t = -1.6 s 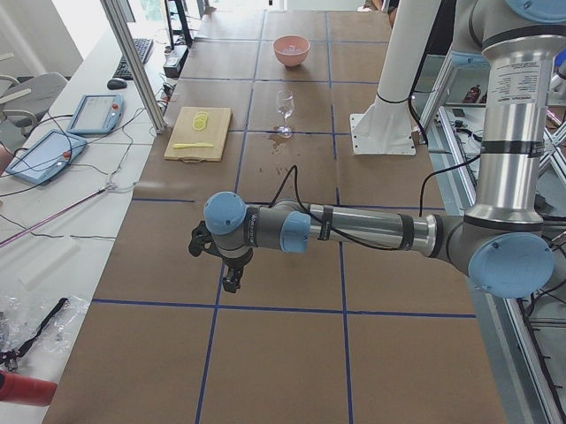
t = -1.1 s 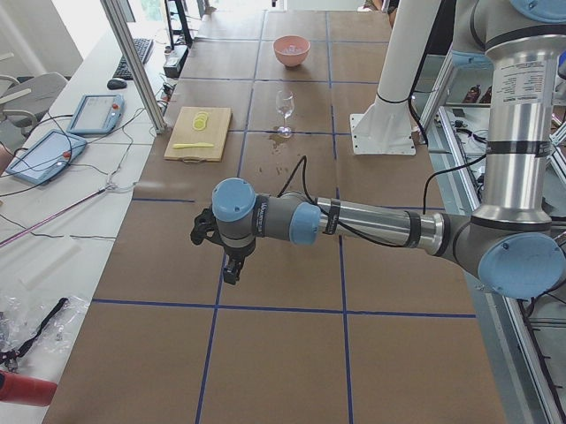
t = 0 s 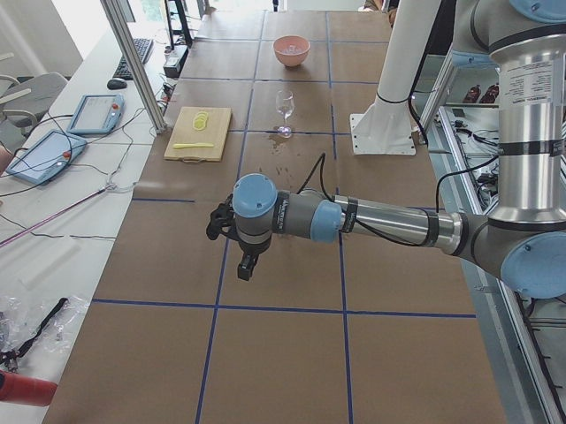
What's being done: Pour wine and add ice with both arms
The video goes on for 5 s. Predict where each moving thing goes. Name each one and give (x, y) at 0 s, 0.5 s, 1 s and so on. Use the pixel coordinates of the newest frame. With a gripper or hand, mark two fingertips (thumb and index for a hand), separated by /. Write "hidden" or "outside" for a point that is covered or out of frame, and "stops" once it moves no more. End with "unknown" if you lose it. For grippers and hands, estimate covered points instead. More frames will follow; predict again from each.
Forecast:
robot's left gripper: (248, 274)/(261, 245) (249, 272)/(262, 244) (266, 272)/(276, 246) (286, 265)/(296, 242) (299, 251)/(308, 233) (291, 236)/(301, 216) (290, 232)/(298, 212) (283, 233)/(288, 213) (275, 237)/(280, 217) (272, 235)/(275, 219) (275, 233)/(278, 221)
robot's right gripper: (277, 16)/(278, 11) (279, 19)/(279, 15) (280, 24)/(280, 21) stops

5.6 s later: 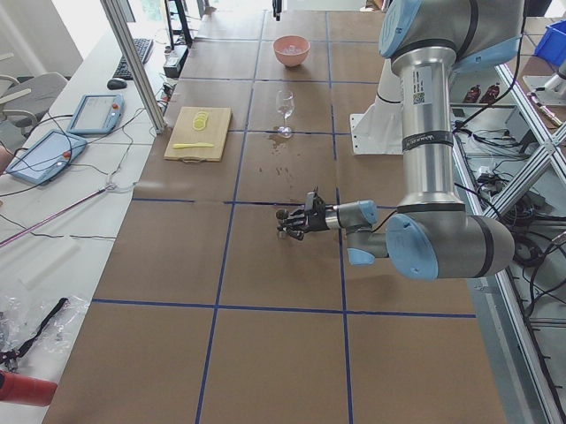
steel jigger: (282, 223) (280, 218) (280, 183) (282, 150) (284, 128) (285, 118) (284, 110) (282, 105) (283, 103) stops
hand on the left: outside outside outside outside outside outside outside outside (510, 382)/(508, 394) (497, 334)/(495, 345) (471, 241)/(470, 251)
robot's left gripper: (278, 229)/(279, 224) (276, 224)/(277, 219) (276, 192)/(277, 188) (278, 148)/(280, 144) (280, 130)/(283, 127) (282, 122)/(285, 119) (279, 111)/(282, 108) (276, 109)/(280, 109) (277, 107)/(280, 107) stops

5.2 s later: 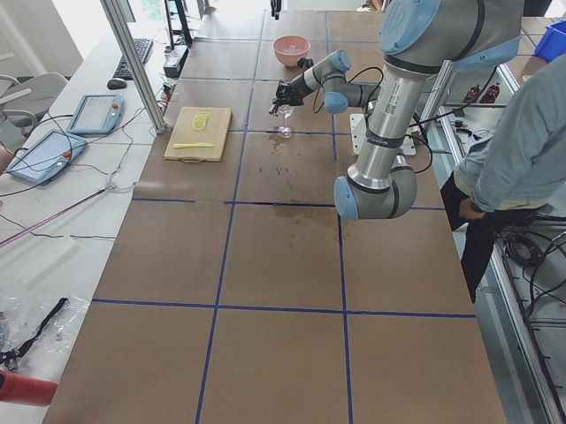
steel jigger: (279, 100) (278, 99) (277, 98) (276, 98) (276, 103) (275, 115) (275, 128) (276, 149) (279, 174) (281, 198) (283, 208)
hand on the left: (461, 204)/(461, 215) (445, 160)/(444, 171) outside outside outside outside outside outside outside outside outside
robot's left gripper: (273, 104)/(277, 106) (273, 104)/(276, 108) (272, 103)/(276, 106) (272, 102)/(276, 106) (271, 100)/(274, 103) (269, 103)/(272, 105) (270, 125)/(273, 124) (274, 173)/(277, 170) (271, 209)/(273, 205) (277, 211)/(279, 206) (281, 214)/(283, 209)

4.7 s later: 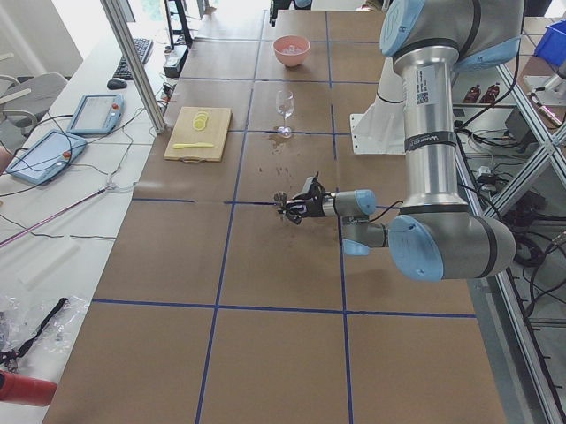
robot's left gripper: (279, 211)/(281, 207) (282, 214)/(284, 210) (283, 214)/(285, 210) (283, 214)/(286, 208) (284, 214)/(287, 208) (284, 219)/(291, 206) (295, 229)/(305, 211) (310, 242)/(323, 224) (310, 264)/(326, 247) (307, 273)/(324, 256) (306, 272)/(323, 256)
robot's right gripper: (274, 31)/(273, 28) (274, 31)/(273, 28) (274, 31)/(273, 28) (274, 30)/(273, 28) (274, 30)/(273, 28) (274, 30)/(272, 27) (274, 29)/(272, 26) (274, 30)/(273, 27) (284, 39)/(284, 35) (290, 50)/(292, 45) (292, 54)/(295, 49)

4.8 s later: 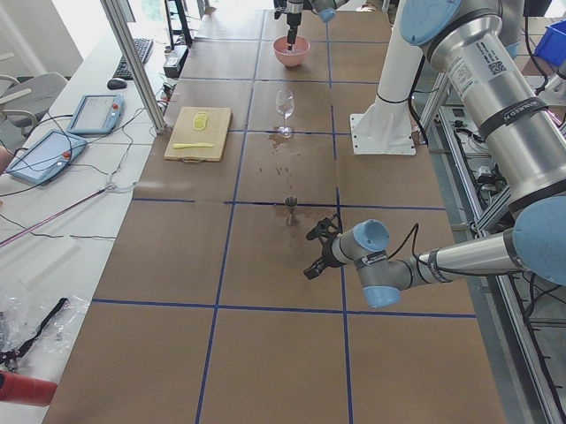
ice cube: (292, 49) (292, 49) (290, 51) (286, 55) (281, 59) (282, 68) (286, 80) (287, 94) (285, 110) stops
robot's left gripper: (306, 273)/(323, 256) (306, 272)/(323, 255) (302, 271)/(319, 254) (300, 269)/(317, 253) (300, 268)/(317, 252) (300, 268)/(317, 252) (299, 267)/(316, 250) (299, 267)/(315, 249) (299, 267)/(315, 249) (296, 270)/(311, 252) (271, 277)/(286, 256)
robot's right gripper: (291, 53)/(294, 47) (293, 54)/(295, 50) (293, 52)/(293, 50) (284, 42)/(285, 41) (280, 54)/(281, 54) (283, 76)/(285, 76) (288, 88)/(290, 87) (288, 90)/(290, 89) (282, 84)/(290, 82) (273, 62)/(280, 59) (273, 40)/(274, 34)

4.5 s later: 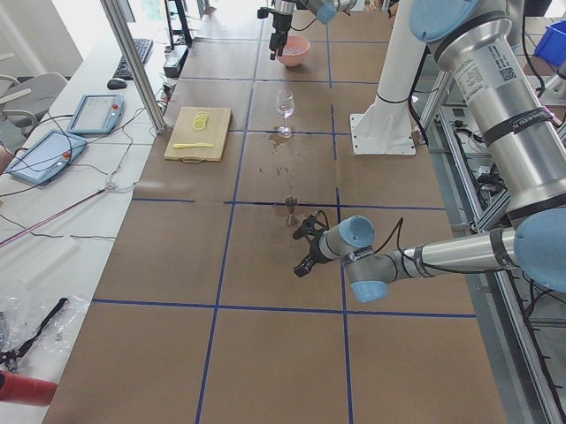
robot's left gripper: (295, 270)/(311, 252) (270, 277)/(285, 256) (259, 274)/(274, 250) (261, 260)/(274, 234) (247, 272)/(261, 244) (247, 286)/(261, 257) (244, 292)/(257, 262) (246, 292)/(258, 262) (252, 293)/(262, 263) (258, 298)/(267, 267) (259, 309)/(268, 277)
robot's right gripper: (273, 62)/(280, 58) (273, 40)/(274, 33) (273, 22)/(271, 14) (277, 21)/(274, 13) (278, 21)/(276, 14) stops

